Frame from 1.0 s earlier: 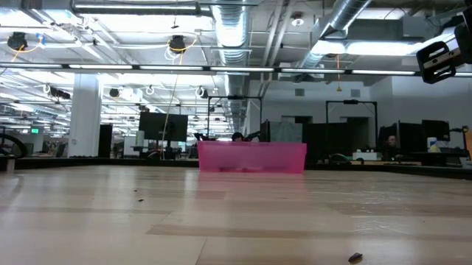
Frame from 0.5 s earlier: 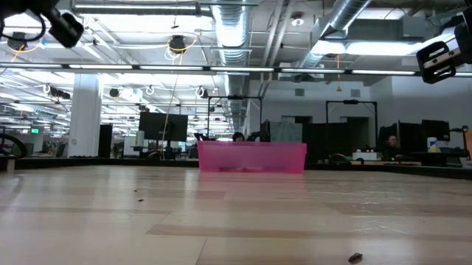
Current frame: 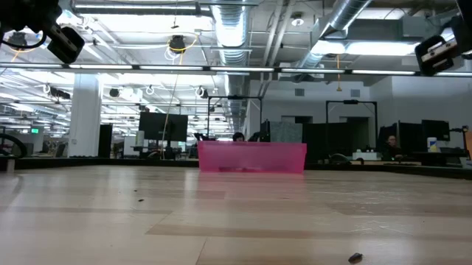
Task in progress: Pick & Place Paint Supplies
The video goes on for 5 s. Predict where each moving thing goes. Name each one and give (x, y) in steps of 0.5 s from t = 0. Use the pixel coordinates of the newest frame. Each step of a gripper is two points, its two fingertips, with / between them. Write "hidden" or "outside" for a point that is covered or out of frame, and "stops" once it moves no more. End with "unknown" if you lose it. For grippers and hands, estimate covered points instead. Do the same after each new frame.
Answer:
robot's left gripper: outside outside (108, 21)/(108, 21) (110, 25)/(110, 25) (110, 25)/(110, 25) (102, 44)/(102, 44) (115, 53)/(115, 53) (117, 43)/(117, 43) (120, 56)/(120, 56) (122, 66)/(122, 66) (122, 70)/(122, 70)
robot's right gripper: outside outside (386, 47)/(385, 48) (382, 52)/(382, 52) (382, 52)/(382, 53) stops

